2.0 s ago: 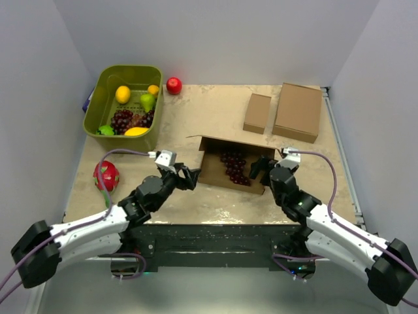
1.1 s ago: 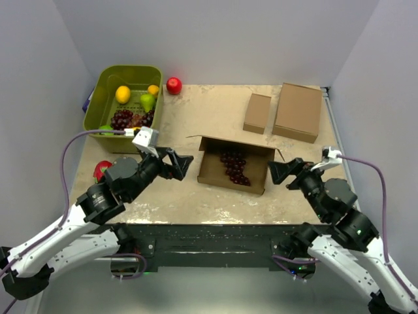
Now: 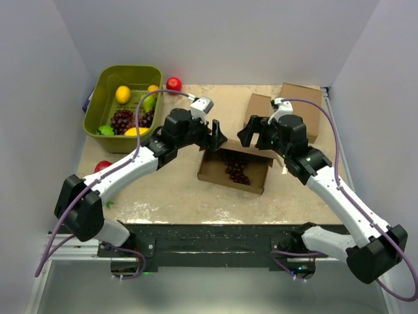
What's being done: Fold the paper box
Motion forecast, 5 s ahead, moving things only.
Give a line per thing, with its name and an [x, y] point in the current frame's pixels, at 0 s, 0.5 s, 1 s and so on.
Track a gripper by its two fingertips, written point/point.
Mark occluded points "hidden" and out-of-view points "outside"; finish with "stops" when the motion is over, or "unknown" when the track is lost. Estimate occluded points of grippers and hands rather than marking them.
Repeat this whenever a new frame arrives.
brown cardboard box: [236, 165] [236, 163] [234, 164] [233, 167] [232, 169] [231, 169] [231, 169] [232, 169] [232, 169] [228, 167] [227, 166]
robot's left gripper: [211, 131]/[226, 138] [210, 145]/[224, 151] [209, 154]/[221, 159] [207, 161]/[219, 165] [206, 165]/[217, 169] [206, 166]/[217, 170] [205, 158]/[219, 163] [198, 150]/[214, 155] [193, 153]/[210, 157] [189, 155]/[205, 158] [180, 160]/[197, 162]
robot's right gripper: [238, 133]/[259, 133] [237, 147]/[257, 148] [236, 157]/[255, 158] [236, 163]/[254, 164] [235, 168]/[253, 169] [234, 167]/[253, 169] [236, 161]/[256, 162] [256, 157]/[276, 161] [253, 164]/[270, 169] [254, 161]/[262, 164] [252, 160]/[259, 163]

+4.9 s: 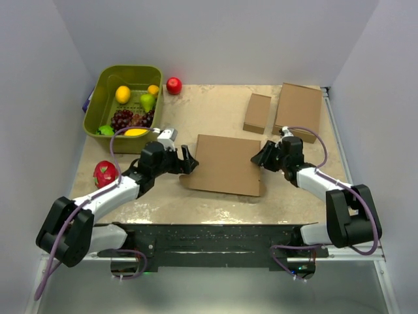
brown cardboard box: [227, 166] [227, 166] [226, 166] [229, 168] [228, 169] [223, 174] [222, 175] [222, 175] [223, 175] [227, 178] [228, 182]
robot's left gripper: [181, 160]/[197, 162] [184, 162]/[198, 163] [191, 162]/[203, 162] [199, 161]/[207, 162] [198, 159]/[206, 160] [186, 153]/[200, 155] [184, 171]/[197, 171] [187, 179]/[199, 176] [193, 181]/[202, 177] [197, 182]/[204, 178] [197, 178]/[204, 174]
robot's right gripper: [252, 160]/[259, 163] [256, 161]/[261, 164] [254, 163]/[268, 171] [250, 164]/[263, 171] [252, 166]/[259, 170] [250, 168]/[253, 169] [250, 168]/[253, 170] [250, 168]/[253, 170] [251, 168]/[253, 170] [250, 169]/[260, 175] [243, 153]/[262, 150]

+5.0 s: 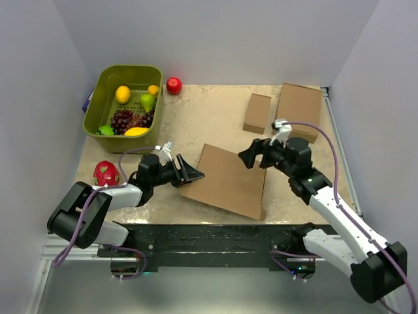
brown cardboard box: [228, 182] [215, 177] [211, 178] [208, 179] [206, 175] [206, 175] [208, 171] [207, 166] [205, 158] [206, 163] [207, 168]
robot's left gripper: [197, 178]/[203, 174] [186, 178]/[192, 172] [179, 180]/[184, 173] [177, 180]/[182, 174] [176, 181]/[182, 174] [177, 179]/[181, 173] [177, 182]/[180, 175] [178, 183]/[179, 176] [177, 178]/[177, 170] [176, 180]/[175, 173] [176, 183]/[176, 176]
robot's right gripper: [240, 154]/[258, 149] [199, 198]/[215, 178] [197, 209]/[210, 188] [200, 202]/[211, 185] [207, 191]/[211, 185] [208, 192]/[213, 184] [205, 189]/[216, 176] [206, 188]/[218, 173] [219, 170]/[241, 154] [228, 145]/[252, 136] [238, 147]/[253, 150]

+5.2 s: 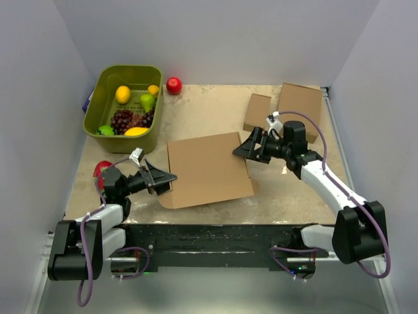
brown cardboard box: [208, 171] [208, 170] [208, 169] [207, 166] [209, 166] [209, 159] [210, 155] stops
robot's left gripper: [177, 183]/[176, 176] [177, 182]/[177, 176] [175, 172]/[177, 168] [168, 162]/[177, 162] [156, 147]/[169, 148] [155, 139]/[170, 151] [159, 149]/[172, 157] [154, 144]/[169, 151] [158, 135]/[174, 149] [164, 136]/[172, 144] [171, 141]/[171, 141]
robot's right gripper: [234, 151]/[246, 156] [232, 152]/[237, 159] [233, 156]/[238, 164] [237, 157]/[241, 168] [240, 162]/[242, 176] [243, 160]/[240, 175] [242, 156]/[239, 171] stops

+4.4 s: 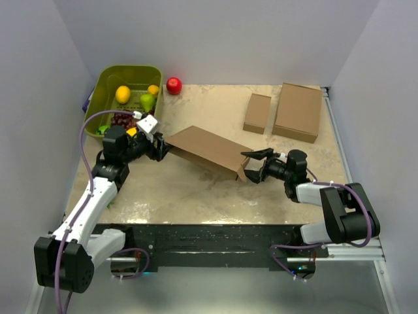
brown cardboard box: [209, 152] [210, 154] [210, 155] [211, 152] [205, 158] [200, 162] [199, 160] [201, 159] [202, 156] [206, 149] [208, 145]
robot's left gripper: [163, 135]/[173, 144] [171, 142]/[171, 142] [172, 143]/[172, 143] [173, 139]/[173, 139] [172, 137]/[172, 137] [173, 132]/[173, 132] [174, 130]/[174, 130] [177, 129]/[177, 129] [177, 129]/[179, 130] [172, 113]/[186, 119] [171, 112]/[187, 119]
robot's right gripper: [241, 153]/[238, 168] [241, 154]/[238, 169] [242, 151]/[237, 172] [244, 145]/[243, 167] [247, 154]/[249, 176] [239, 113]/[255, 120] [194, 153]/[216, 139] [190, 162]/[205, 150] [204, 154]/[205, 154] [216, 145]/[216, 145] [222, 140]/[223, 140]

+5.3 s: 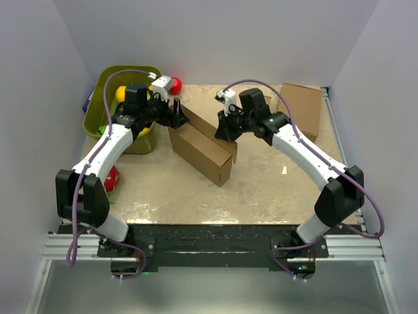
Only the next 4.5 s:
brown cardboard box: [202, 145] [201, 145] [201, 145] [201, 145] [209, 150] [217, 155] [217, 157] [217, 157] [218, 156] [216, 153]
robot's left gripper: [174, 113]/[188, 119] [165, 118]/[183, 124] [165, 120]/[182, 127] [166, 124]/[183, 131] [171, 130]/[187, 136] [183, 136]/[196, 144] [173, 120]/[189, 131] [174, 123]/[187, 132] [180, 127]/[187, 132] [186, 131]/[186, 131]
robot's right gripper: [216, 136]/[216, 136] [210, 139]/[222, 129] [224, 128]/[244, 121] [224, 153]/[243, 150] [233, 153]/[246, 152] [241, 157]/[254, 155] [252, 160]/[264, 159] [254, 163]/[261, 163] [257, 166]/[258, 166] [255, 158]/[255, 158]

